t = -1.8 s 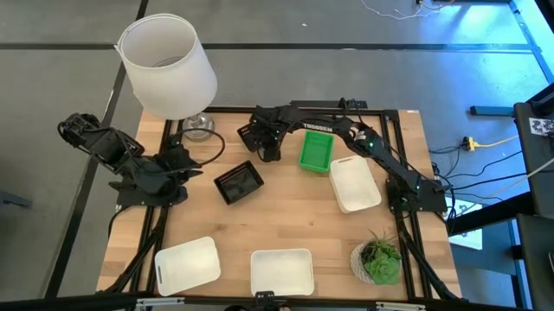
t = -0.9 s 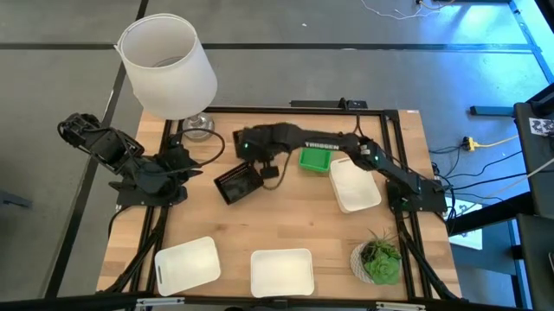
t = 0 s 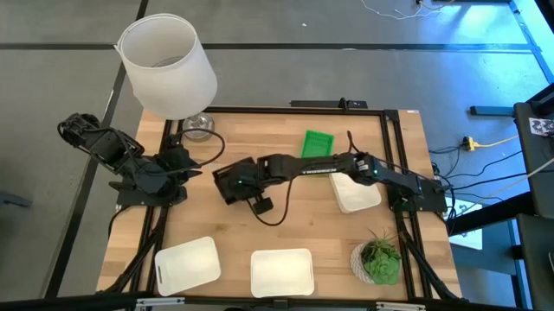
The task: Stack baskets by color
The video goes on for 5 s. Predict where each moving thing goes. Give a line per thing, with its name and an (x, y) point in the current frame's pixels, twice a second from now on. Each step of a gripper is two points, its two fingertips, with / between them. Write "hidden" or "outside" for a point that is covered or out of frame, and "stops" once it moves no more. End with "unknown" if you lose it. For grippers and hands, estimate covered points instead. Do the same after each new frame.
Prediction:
small black basket: (237, 177) (240, 179) (240, 181) (239, 180) (238, 180) (239, 180) (239, 181) (240, 179) (240, 156) (241, 143) (241, 143)
small black basket: (239, 182) (240, 181) (240, 181) (239, 181) (238, 181) (239, 181) (239, 181) (240, 180) (240, 157) (241, 143) (241, 144)
robot's left gripper: (202, 168)/(203, 173) (202, 168)/(203, 173) (201, 168)/(201, 173) (200, 168)/(201, 173) (200, 169)/(200, 174) (199, 171)/(199, 176) (198, 170)/(198, 175) (197, 170)/(198, 175) (197, 170)/(198, 174) (196, 170)/(196, 175) (187, 202)/(187, 207)
robot's right gripper: (245, 190)/(245, 190) (249, 190)/(249, 190) (246, 190)/(246, 187) (243, 190)/(242, 186) (242, 188)/(241, 187) (241, 191)/(239, 185) (236, 194)/(235, 187) (239, 210)/(237, 204) (238, 178)/(238, 172) (238, 182)/(237, 176) (246, 220)/(243, 213)

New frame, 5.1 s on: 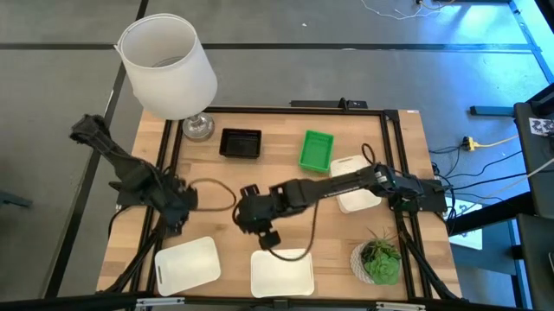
white plastic basket: (187, 265) (187, 265) (187, 265) (188, 264) (196, 265) (206, 266) (237, 276) (268, 281) (269, 276) (262, 270) (254, 266)
white plastic basket: (282, 272) (282, 272) (282, 272) (282, 272) (282, 272) (282, 272) (282, 272) (281, 272) (273, 270) (263, 268) (254, 266)
robot's left gripper: (189, 217)/(188, 221) (195, 235)/(194, 239) (197, 239)/(197, 243) (199, 238)/(199, 242) (202, 240)/(202, 240) (220, 242)/(220, 242) (254, 251)/(254, 251) (287, 261)/(287, 261) (292, 254)/(292, 254) (286, 245)/(286, 245) (272, 247)/(272, 247)
robot's right gripper: (247, 227)/(245, 219) (256, 257)/(252, 249) (258, 265)/(254, 257) (257, 265)/(254, 257) (267, 261)/(265, 252) (289, 241)/(287, 232) (314, 228)/(316, 218) (317, 232)/(319, 222) stops

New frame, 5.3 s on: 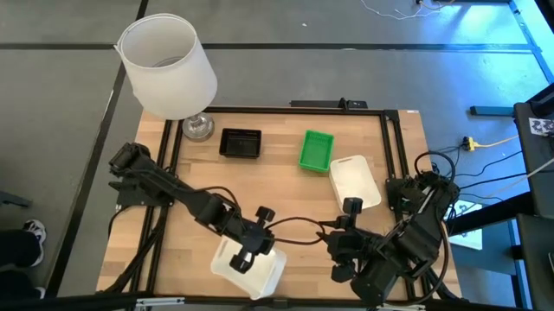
white plastic basket: (248, 266) (246, 257) (245, 257) (245, 258) (242, 257) (239, 255) (237, 254) (236, 252) (233, 249) (228, 247) (224, 246)
white plastic basket: (248, 266) (246, 261) (245, 260) (244, 259) (242, 258) (239, 257) (238, 256) (237, 254) (234, 252) (230, 250) (226, 249)
robot's left gripper: (271, 249)/(271, 249) (267, 236)/(267, 236) (265, 240)/(265, 240) (266, 240)/(266, 240) (265, 240)/(265, 240) (259, 241)/(259, 241) (256, 240)/(256, 240) (256, 237)/(256, 237) (253, 232)/(253, 232) (248, 233)/(248, 233) (240, 231)/(240, 231)

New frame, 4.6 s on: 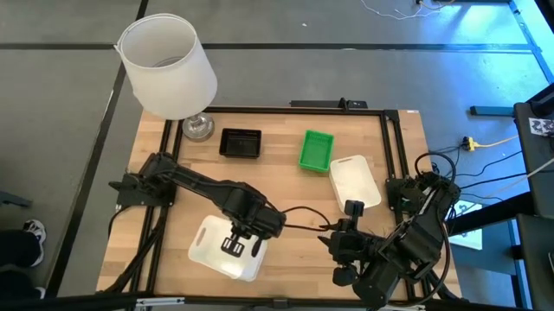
robot's left gripper: (247, 232)/(247, 232) (241, 230)/(241, 230) (249, 234)/(249, 234) (247, 232)/(247, 232) (252, 232)/(251, 234) (253, 227)/(251, 231) (251, 219)/(250, 224) (230, 204)/(229, 210) (213, 217)/(211, 223) (206, 227)/(203, 233) (207, 225)/(204, 231)
robot's right gripper: (319, 236)/(320, 227) (319, 236)/(320, 227) (319, 236)/(320, 227) (319, 238)/(321, 228) (320, 238)/(321, 228) (318, 235)/(320, 226) (318, 230)/(321, 221) (309, 200)/(313, 192) (301, 176)/(306, 169) (310, 170)/(314, 164) (338, 176)/(345, 173)

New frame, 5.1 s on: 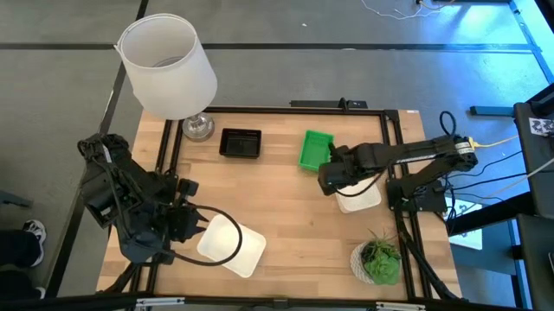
white plastic basket: (231, 246) (231, 246) (231, 246) (231, 246) (231, 246) (231, 246) (231, 246) (232, 245) (232, 244) (233, 243) (249, 240)
white plastic basket: (231, 247) (231, 247) (231, 247) (231, 247) (231, 247) (231, 247) (231, 247) (232, 246) (232, 245) (233, 244) (249, 241)
white plastic basket: (355, 183) (355, 183) (356, 183) (357, 182) (354, 182) (319, 186) (265, 198) (251, 210) (247, 222) (242, 233) (257, 229)
robot's left gripper: (208, 223)/(206, 229) (213, 216)/(211, 222) (218, 208)/(216, 215) (218, 207)/(217, 214) (217, 209)/(216, 215) (206, 216)/(204, 222) (194, 229)/(192, 235) (191, 231)/(189, 236) stops
robot's right gripper: (339, 179)/(346, 176) (332, 183)/(338, 180) (334, 186)/(340, 184) (336, 185)/(338, 184) (335, 187)/(335, 187) (307, 193)/(307, 193) (257, 219)/(257, 219) (227, 245)/(227, 245) (227, 255)/(227, 255) (229, 257)/(229, 257) (248, 252)/(248, 252)

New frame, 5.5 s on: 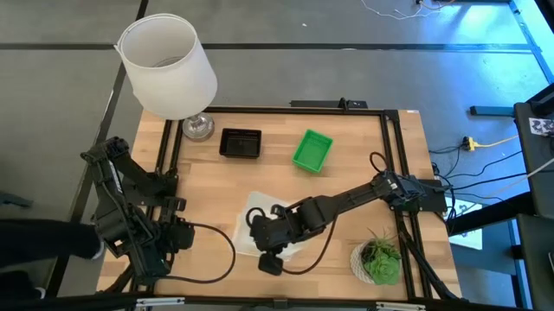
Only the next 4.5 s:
white plastic basket: (266, 237) (268, 235) (270, 234) (271, 233) (271, 233) (271, 232) (272, 230) (273, 228) (274, 227) (271, 222)
white plastic basket: (266, 238) (268, 236) (270, 235) (271, 234) (271, 234) (271, 233) (272, 231) (273, 229) (274, 228) (271, 223)
robot's right gripper: (261, 245)/(261, 245) (267, 239)/(268, 239) (270, 236)/(270, 236) (273, 238)/(273, 238) (275, 238)/(275, 238) (261, 244)/(261, 244) (263, 247)/(263, 247) (265, 245)/(266, 244) (265, 244)/(265, 240) (264, 240)/(264, 240)

